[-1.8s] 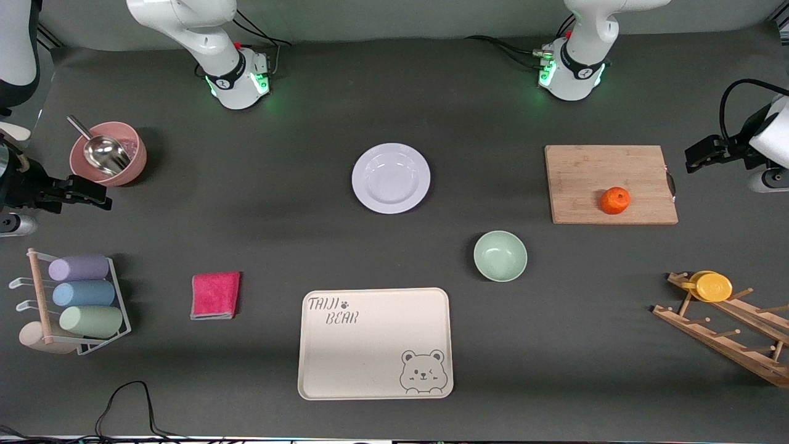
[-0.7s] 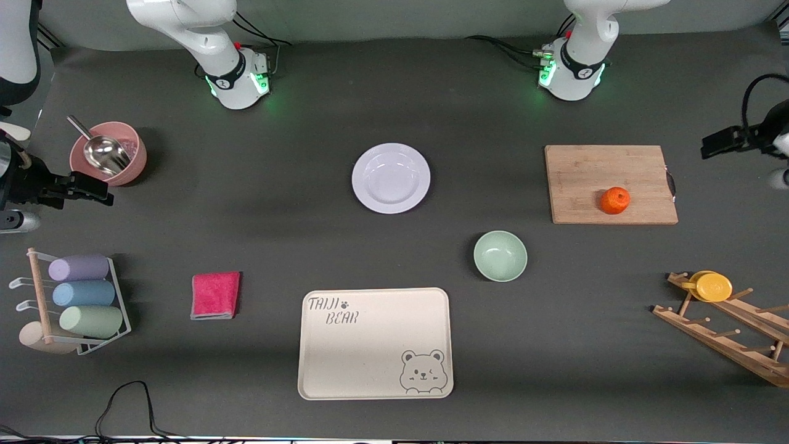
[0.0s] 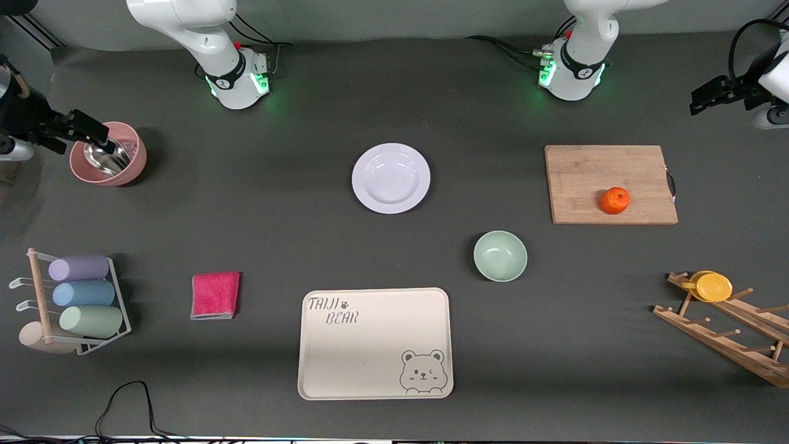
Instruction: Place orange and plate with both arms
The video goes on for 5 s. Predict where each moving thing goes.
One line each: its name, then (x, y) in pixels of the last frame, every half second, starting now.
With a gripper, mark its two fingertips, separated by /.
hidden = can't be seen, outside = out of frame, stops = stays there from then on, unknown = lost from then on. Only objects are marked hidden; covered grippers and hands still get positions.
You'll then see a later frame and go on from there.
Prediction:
orange: (615, 200) (615, 200) (615, 200) (615, 200) (614, 202) (614, 203) (649, 187) (690, 159) (688, 134) (572, 144) (465, 150)
robot's left gripper: (695, 110)/(746, 105) (650, 148)/(692, 145) (613, 174)/(648, 173) (599, 188)/(632, 187) (599, 191)/(627, 191) (603, 192)/(623, 193) (624, 185)/(645, 186) (683, 136)/(712, 135) (681, 119)/(711, 119) (552, 133)/(579, 130) (442, 139)/(464, 134)
robot's right gripper: (67, 151)/(112, 151) (83, 139)/(127, 139) (129, 133)/(161, 130) (196, 143)/(217, 136) (246, 158)/(258, 147) (278, 170)/(283, 157) (295, 181)/(297, 168) (305, 184)/(308, 172) (306, 185)/(308, 173) stops

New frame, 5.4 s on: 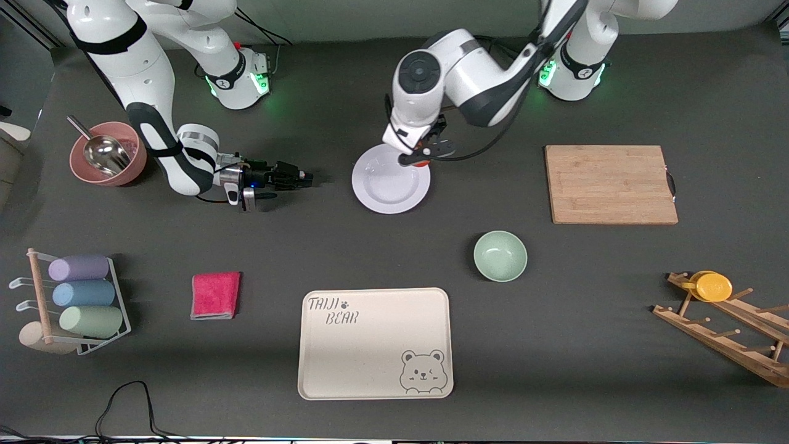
orange: (417, 153) (401, 165) (398, 168) (398, 168) (398, 168) (398, 168) (398, 168) (400, 174) (393, 182) (381, 198) (381, 246)
pale lavender plate: (391, 178) (391, 178) (391, 178) (391, 178) (391, 178) (391, 178) (391, 178) (391, 180) (380, 183) (368, 199) (368, 247)
robot's left gripper: (403, 144)/(423, 139) (390, 159)/(407, 153) (385, 159)/(402, 153) (380, 162)/(406, 153) (396, 174)/(426, 162) (475, 186)/(514, 172) (604, 194)/(651, 184) (692, 163)/(746, 155) (689, 157)/(743, 150) (689, 152)/(741, 144) (686, 152)/(738, 145)
robot's right gripper: (312, 183)/(313, 177) (312, 182)/(313, 177) (312, 182)/(313, 177) (312, 182)/(313, 177) (322, 185)/(323, 180) (345, 186)/(346, 181) (361, 187)/(363, 182) (366, 187)/(366, 186) (355, 196)/(355, 195) (331, 198)/(331, 197) (338, 268)/(338, 268)

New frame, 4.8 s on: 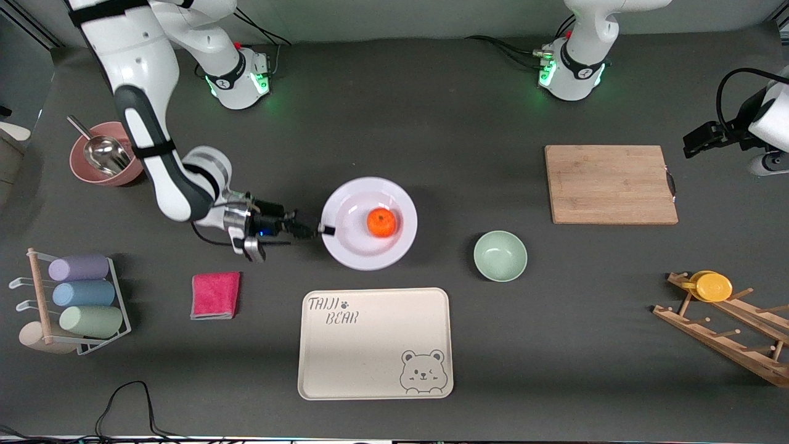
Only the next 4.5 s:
orange: (382, 222) (380, 283) (379, 320) stops
pale lavender plate: (369, 223) (367, 283) (367, 319) stops
robot's left gripper: (689, 153)/(741, 146) (690, 150)/(743, 143) (680, 150)/(733, 144) (671, 149)/(724, 144) (669, 151)/(722, 146) (668, 150)/(721, 146) (668, 151)/(721, 145) (661, 149)/(714, 144) (656, 149)/(709, 144) (667, 149)/(720, 142)
robot's right gripper: (335, 231)/(335, 231) (333, 310)/(333, 309) (333, 328)/(333, 328) (336, 327)/(336, 327) (335, 329)/(336, 328) (319, 326)/(326, 325) (261, 309)/(279, 304) (156, 247)/(191, 238) (88, 201)/(132, 198) (76, 204)/(121, 203)

